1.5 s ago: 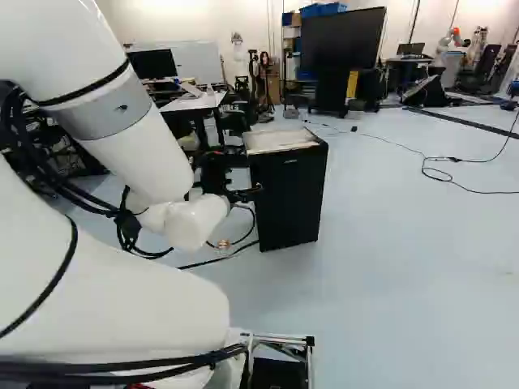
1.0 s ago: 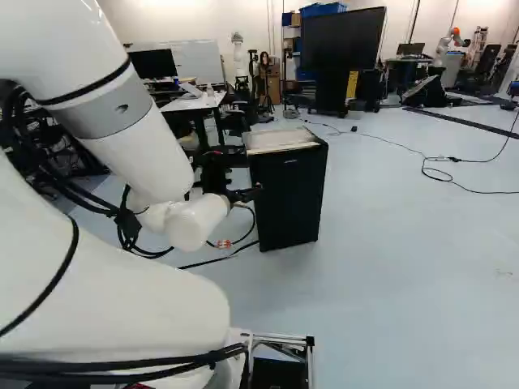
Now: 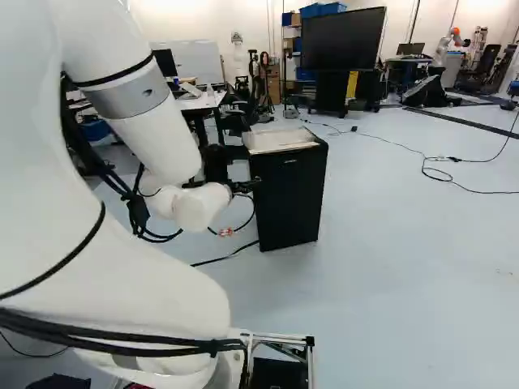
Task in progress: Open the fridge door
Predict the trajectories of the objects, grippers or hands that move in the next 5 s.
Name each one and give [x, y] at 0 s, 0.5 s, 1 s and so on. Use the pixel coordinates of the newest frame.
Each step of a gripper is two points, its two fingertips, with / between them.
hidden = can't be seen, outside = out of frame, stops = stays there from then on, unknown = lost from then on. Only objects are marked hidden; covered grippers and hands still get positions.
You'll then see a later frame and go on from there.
robot's right gripper: [223, 180]/[257, 180] [223, 174]/[255, 174] [219, 169]/[250, 168] [217, 164]/[247, 164] [215, 160]/[244, 161] [215, 156]/[242, 159] [220, 153]/[245, 158] [226, 159]/[250, 167] [230, 161]/[253, 170] [234, 160]/[256, 169] [240, 159]/[261, 170]

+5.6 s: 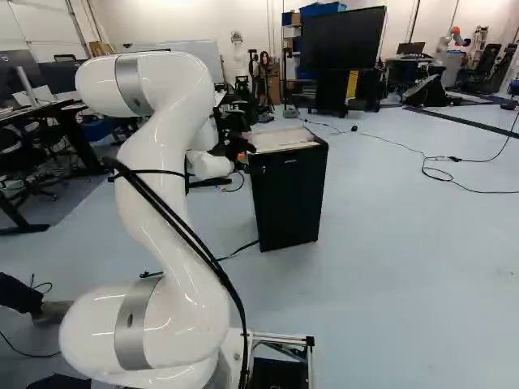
black mini fridge door: [289, 197] [291, 201] [293, 205] [297, 208] [302, 211] [307, 213] [309, 214] [311, 215] [318, 216] [326, 216] [334, 216]
robot's right gripper: [245, 158]/[265, 169] [252, 160]/[272, 172] [259, 165]/[278, 179] [268, 173]/[286, 191] [278, 183]/[294, 204] [284, 185]/[299, 207] [295, 182]/[309, 205] [308, 184]/[321, 210] [323, 186]/[335, 214] [337, 186]/[348, 215] [352, 186]/[361, 215]

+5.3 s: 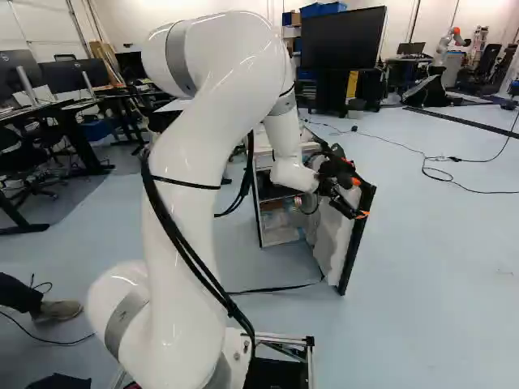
black mini fridge door: [339, 216] [343, 215] [347, 214] [351, 213] stops
robot's right gripper: [360, 186]/[369, 216] [373, 184]/[381, 214] [379, 178]/[386, 208] [378, 178]/[386, 207] [364, 177]/[376, 205] [348, 176]/[364, 202] [330, 175]/[350, 198] [313, 173]/[336, 193] [305, 170]/[330, 186] [302, 169]/[328, 184] [293, 168]/[321, 182]

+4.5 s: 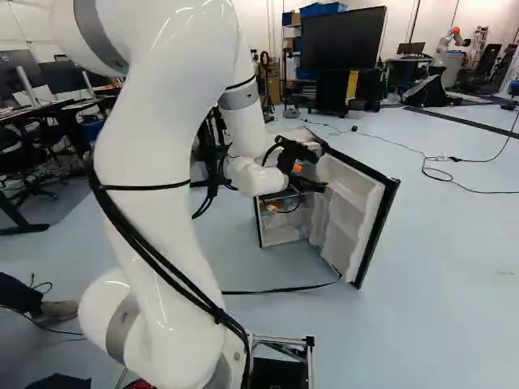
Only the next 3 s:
robot's right gripper: [302, 169]/[328, 184] [293, 168]/[321, 182] [276, 168]/[306, 178] [252, 172]/[285, 178] [234, 179]/[269, 182] [225, 185]/[260, 186] [223, 186]/[259, 186]

